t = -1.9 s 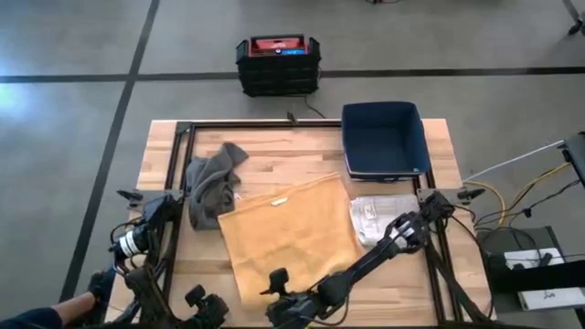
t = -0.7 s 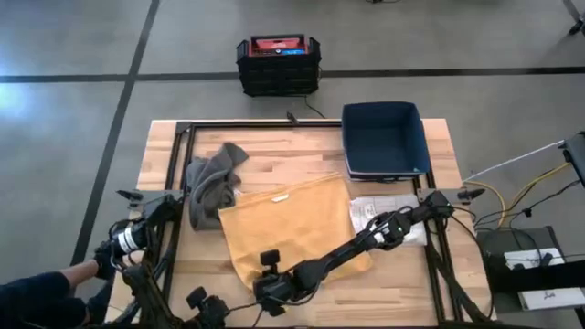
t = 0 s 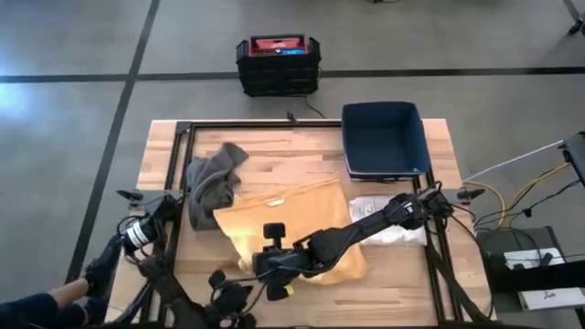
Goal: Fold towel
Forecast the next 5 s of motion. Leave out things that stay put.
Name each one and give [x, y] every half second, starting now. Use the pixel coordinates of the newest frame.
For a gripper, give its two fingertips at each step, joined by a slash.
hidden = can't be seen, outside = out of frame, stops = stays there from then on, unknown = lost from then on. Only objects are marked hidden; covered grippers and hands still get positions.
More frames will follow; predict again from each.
yellow towel: [292, 235] [292, 236] [294, 238] [294, 238] [294, 238] [284, 238] [281, 239] [281, 239] [279, 241] [279, 244] [278, 248]
left gripper: [244, 284]/[252, 288] [239, 258]/[251, 273] [223, 247]/[239, 266] [237, 271]/[240, 273] [229, 229]/[240, 236] [215, 234]/[221, 237] [199, 245]/[203, 247] [211, 253]/[217, 259] [207, 237]/[213, 240] [201, 239]/[208, 245] [204, 251]/[211, 257]
right gripper: [253, 262]/[256, 267] [255, 266]/[258, 271] [259, 271]/[261, 276] [260, 271]/[262, 276] [259, 271]/[261, 275] [260, 272]/[263, 277] [261, 276]/[264, 281] [261, 277]/[264, 281] [263, 278]/[266, 283] [265, 281]/[268, 286] [271, 279]/[273, 283]

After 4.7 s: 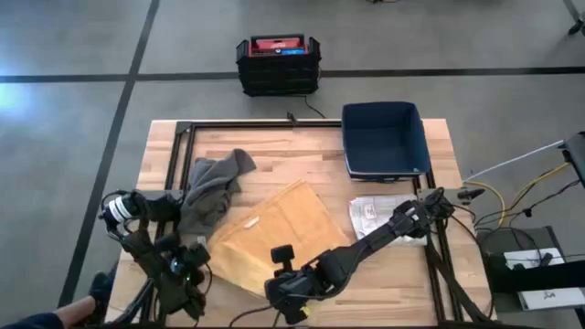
yellow towel: [279, 246] [278, 250] [276, 253] [276, 256] [277, 258] [298, 264] stops
left gripper: [199, 243]/[207, 249] [207, 256]/[214, 262] [215, 268]/[221, 274] [217, 262]/[222, 267] [218, 252]/[222, 257] [228, 244]/[233, 250] [234, 226]/[237, 233] [232, 220]/[235, 229] stops
right gripper: [266, 282]/[269, 287] [274, 276]/[277, 281] [282, 270]/[285, 275] [298, 269]/[301, 274] [316, 270]/[319, 274] [316, 259]/[319, 264] [315, 249]/[317, 255] stops

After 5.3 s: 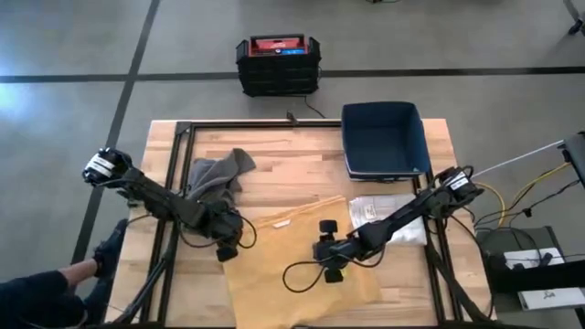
yellow towel: [298, 264] [298, 264] [296, 262] [289, 260] stops
left gripper: [230, 223]/[232, 231] [230, 227]/[232, 230] [229, 225]/[231, 228] [224, 217]/[226, 220] [228, 217]/[229, 222] [230, 237]/[237, 245] [245, 222]/[250, 233] [252, 211]/[258, 224] [250, 211]/[256, 224] [243, 210]/[245, 222] [241, 214]/[243, 218]
right gripper: [315, 249]/[317, 254] [315, 249]/[317, 254] [315, 249]/[317, 254] [315, 249]/[317, 254] [317, 249]/[319, 254] [332, 250]/[334, 256] [308, 207]/[309, 214] [300, 199]/[300, 206] stops

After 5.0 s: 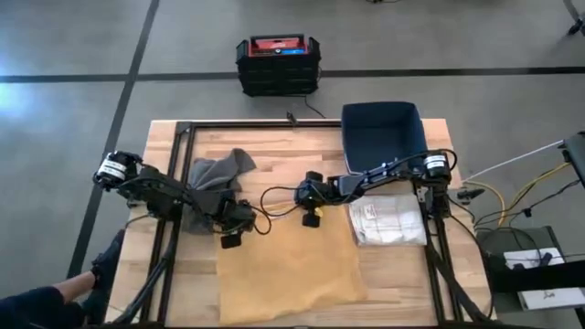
yellow towel: [288, 257] [279, 249] [276, 247] [276, 248] [276, 248] [290, 250] [288, 249] [282, 245] stops
left gripper: [241, 214]/[243, 218] [241, 201]/[243, 206] [241, 197]/[243, 203] [241, 198]/[243, 206] [237, 225]/[240, 231] [232, 244]/[236, 249] [241, 218]/[244, 224] [234, 198]/[237, 204] [235, 195]/[238, 202] [239, 220]/[242, 228] [233, 252]/[239, 258]
right gripper: [300, 200]/[300, 206] [300, 201]/[300, 206] [303, 198]/[303, 203] [306, 192]/[306, 198] [324, 234]/[325, 239] [338, 236]/[339, 241] [329, 216]/[329, 222] [327, 207]/[327, 212] [326, 207]/[326, 214] [330, 234]/[331, 241] [331, 263]/[336, 267]

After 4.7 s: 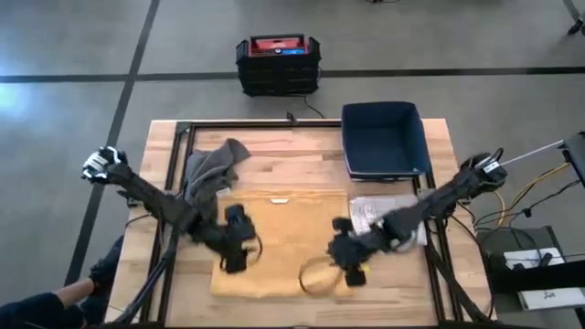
yellow towel: [282, 245] [282, 245] [282, 245] [282, 245] [284, 248] [289, 263] [292, 272] stops
left gripper: [241, 233]/[244, 240] [227, 265]/[235, 270] [216, 291]/[229, 294] [216, 291]/[230, 295] [215, 294]/[228, 298] [210, 302]/[223, 306] [208, 308]/[221, 312] [212, 312]/[224, 316] [221, 321]/[232, 325] [224, 327]/[234, 327] [226, 327]/[234, 327]
right gripper: [332, 248]/[334, 254] [330, 273]/[338, 276] [330, 292]/[343, 294] [333, 291]/[345, 293] [339, 290]/[343, 292] [350, 302]/[354, 304] [352, 305]/[357, 306] [342, 294]/[347, 296] stops

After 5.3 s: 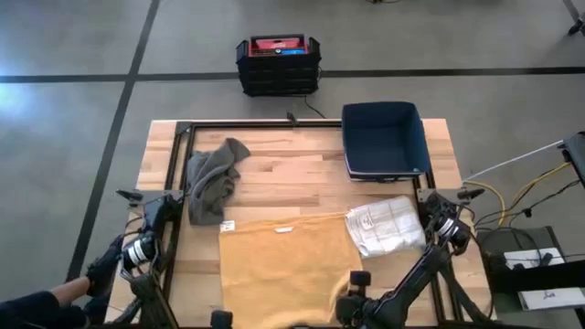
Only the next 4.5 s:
yellow towel: [290, 272] [290, 272] [274, 264] [281, 269] [281, 263] [279, 252] [279, 247] [278, 245] stops
left gripper: [228, 327]/[235, 327] [232, 320]/[236, 324] [221, 314]/[225, 318] [220, 316]/[223, 320] [211, 293]/[215, 296] [209, 258]/[212, 262] [213, 246]/[216, 249] [213, 238]/[218, 245] [210, 234]/[221, 249] [210, 239]/[225, 258]
right gripper: [342, 294]/[346, 296] [342, 294]/[346, 296] [338, 288]/[343, 290] [343, 294]/[347, 296] [336, 270]/[339, 274] [322, 232]/[325, 236] [317, 218]/[320, 222] [316, 212]/[318, 218] [314, 209]/[315, 220] [312, 216]/[313, 229]

